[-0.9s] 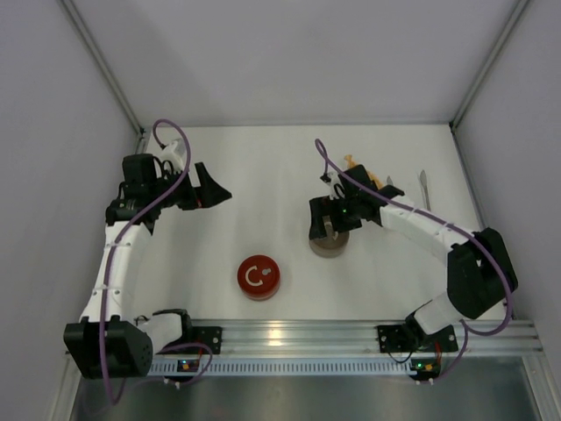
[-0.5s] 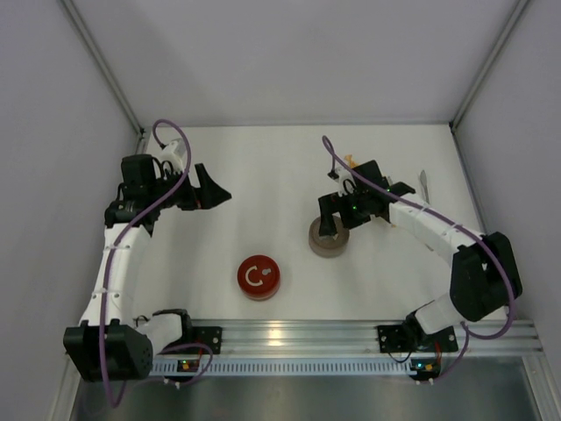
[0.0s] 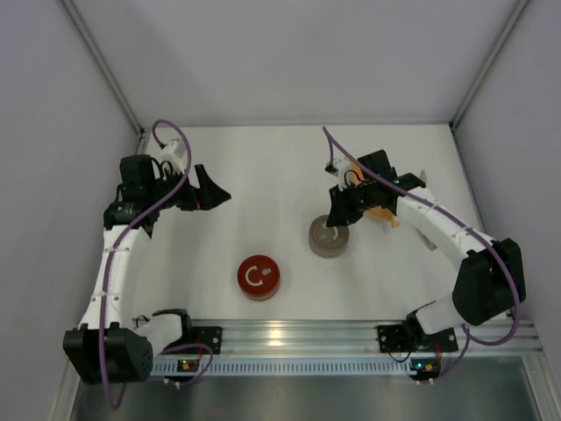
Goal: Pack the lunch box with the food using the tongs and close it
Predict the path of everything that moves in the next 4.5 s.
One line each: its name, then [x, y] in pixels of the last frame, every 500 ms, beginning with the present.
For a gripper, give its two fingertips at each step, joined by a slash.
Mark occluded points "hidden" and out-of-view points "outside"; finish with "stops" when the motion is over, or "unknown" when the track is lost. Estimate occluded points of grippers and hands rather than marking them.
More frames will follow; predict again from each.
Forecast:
round taupe lidded container: [329, 237] [329, 237] [330, 235] [330, 235] [328, 239] [315, 276] [313, 285] stops
robot's left gripper: [208, 195]/[229, 195] [209, 195]/[230, 195] [211, 196]/[231, 196] [221, 203]/[237, 208] [222, 204]/[237, 209] [221, 205]/[237, 210] [218, 205]/[235, 209] [213, 204]/[233, 208] [209, 202]/[230, 205] [191, 201]/[218, 202]
robot's right gripper: [327, 224]/[329, 223] [329, 234]/[332, 233] [333, 221]/[339, 219] [337, 209]/[345, 203] [333, 223]/[339, 218] [318, 260]/[319, 257] [315, 266]/[317, 262] [318, 262]/[322, 254] [319, 214]/[330, 189] [382, 204]/[408, 196]

